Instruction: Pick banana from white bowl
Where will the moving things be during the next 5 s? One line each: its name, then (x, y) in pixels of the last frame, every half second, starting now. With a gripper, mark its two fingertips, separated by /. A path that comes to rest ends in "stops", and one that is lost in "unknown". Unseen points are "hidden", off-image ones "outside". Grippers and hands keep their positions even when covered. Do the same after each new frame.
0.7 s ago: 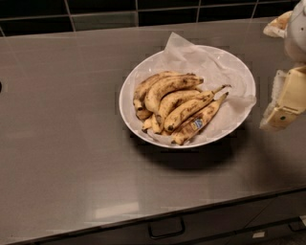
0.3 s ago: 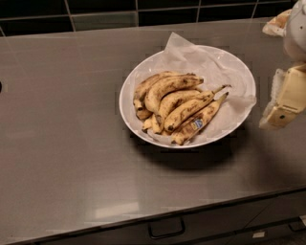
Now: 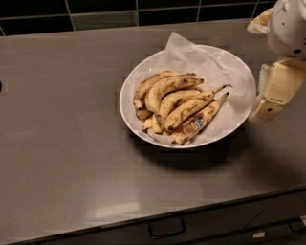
robot gripper: (248, 29)/(252, 120) (216, 41)/(229, 112) (199, 49)/(215, 107) (191, 54)/(206, 104) (183, 61)/(197, 103) (175, 66)/(189, 103) (174, 66)/(188, 102) (175, 66)/(188, 101) (175, 67)/(188, 101) (173, 70)/(186, 101) (173, 73)/(184, 99)

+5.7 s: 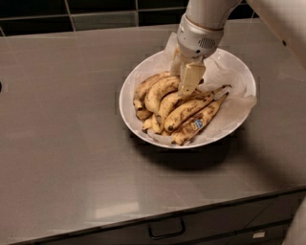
robot gripper: (174, 75)/(182, 95) (174, 75)/(182, 95) (173, 75)/(182, 95) (173, 75)/(180, 92) (172, 75)/(179, 91) (172, 76)/(178, 90) (171, 77)/(176, 89) (171, 77)/(176, 89) (170, 76)/(175, 89) (172, 70)/(177, 83) (175, 64)/(180, 78)

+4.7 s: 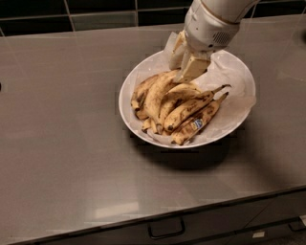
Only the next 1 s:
curved brown-spotted banana: (165, 89) (169, 84) (172, 80)
robot gripper: (172, 68)/(177, 81) (176, 62)/(181, 77) (180, 56)/(185, 72)

